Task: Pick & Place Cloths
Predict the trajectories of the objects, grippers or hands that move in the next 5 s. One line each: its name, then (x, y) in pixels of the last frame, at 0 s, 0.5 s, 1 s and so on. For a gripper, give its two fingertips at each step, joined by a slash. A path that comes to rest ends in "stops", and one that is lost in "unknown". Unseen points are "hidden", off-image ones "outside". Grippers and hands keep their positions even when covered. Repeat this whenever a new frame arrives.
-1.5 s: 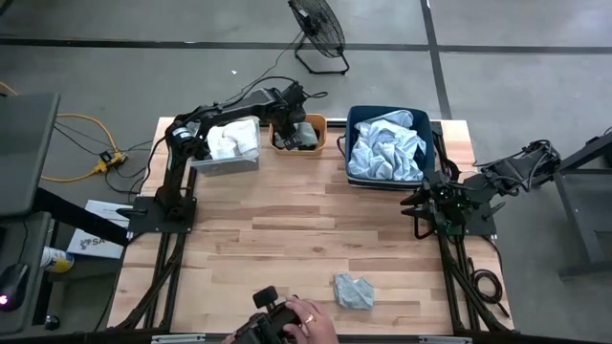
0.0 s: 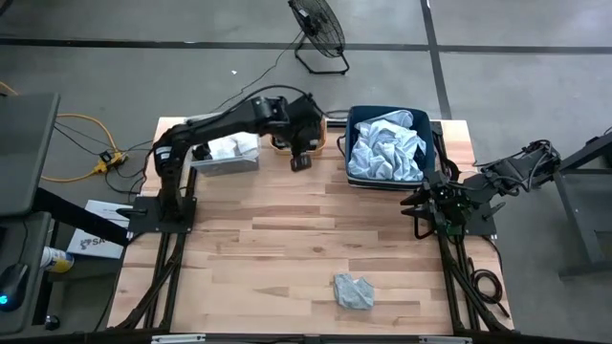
robot's left gripper: (310, 147)/(310, 148) (292, 180)/(292, 180) (272, 196)/(272, 196) (270, 204)/(270, 204) (269, 204)/(269, 204) (265, 205)/(265, 205) stops
robot's right gripper: (400, 212)/(399, 205) (400, 212)/(399, 205) (401, 212)/(399, 204) (400, 212)/(398, 204) (385, 212)/(384, 204) (366, 245)/(366, 238) (367, 282)/(369, 278) (366, 309)/(363, 301) (358, 301)/(354, 293) (363, 300)/(353, 287) (357, 299)/(349, 290)

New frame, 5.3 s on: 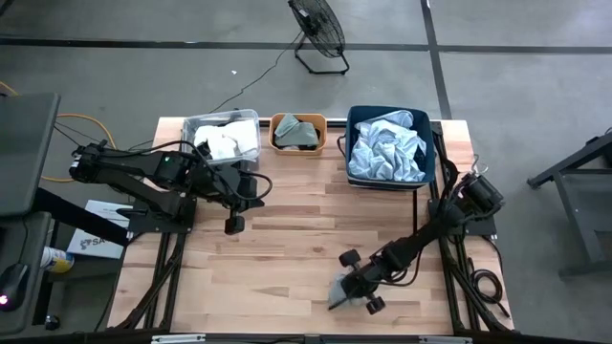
small grey cloth: (346, 290) (320, 256) (311, 207) (306, 157) (307, 143) (306, 140) (308, 139) (306, 137) stops
robot's left gripper: (263, 204)/(263, 204) (263, 201)/(263, 201) (267, 174)/(268, 182) (290, 142)/(294, 164) (304, 139)/(309, 159) (305, 143)/(308, 155) (309, 147)/(309, 147) (294, 132)/(294, 132) (294, 128)/(294, 128) (294, 144)/(294, 144) (296, 131)/(302, 137)
robot's right gripper: (348, 289)/(347, 288) (324, 260)/(324, 259) (320, 210)/(320, 210) (312, 163)/(312, 162) (307, 152)/(307, 152) (310, 151)/(310, 151) (313, 142)/(314, 140) (331, 128)/(339, 118) (336, 128)/(343, 118) stops

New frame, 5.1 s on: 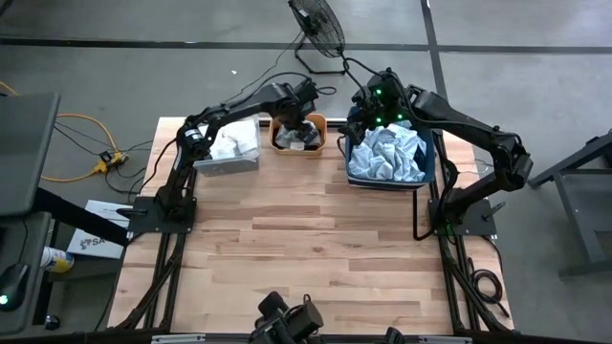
black handheld device: (286, 323) (285, 323) (287, 326) (288, 326) (269, 320) (267, 320) (267, 321) hidden hidden hidden hidden
robot's left gripper: (295, 128)/(304, 136) (293, 116)/(306, 128) (299, 119)/(304, 125) (308, 128)/(308, 128) (294, 135)/(294, 135) (300, 134)/(300, 134) (303, 125)/(303, 125) (303, 142)/(303, 142) (276, 166)/(276, 166) (248, 174)/(248, 174) (242, 170)/(242, 170)
robot's right gripper: (338, 130)/(347, 120) (338, 130)/(347, 122) (340, 127)/(350, 121) (336, 132)/(347, 126) (336, 133)/(347, 127) (336, 134)/(346, 127) (337, 138)/(346, 131) (339, 156)/(348, 144) (323, 190)/(327, 180) (359, 184)/(360, 176) (379, 188)/(377, 179)

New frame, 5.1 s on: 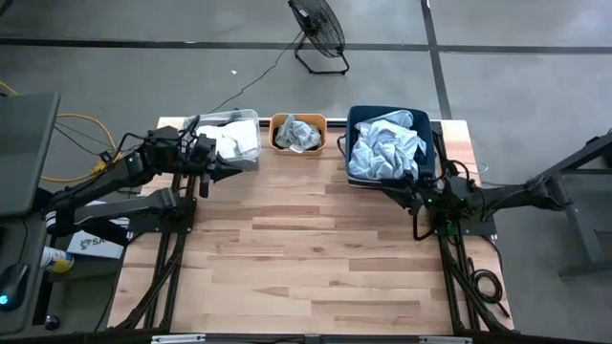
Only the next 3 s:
robot's left gripper: (242, 170)/(242, 170) (238, 187)/(238, 187) (238, 192)/(238, 192) (242, 195)/(242, 195) (245, 209)/(245, 209) stops

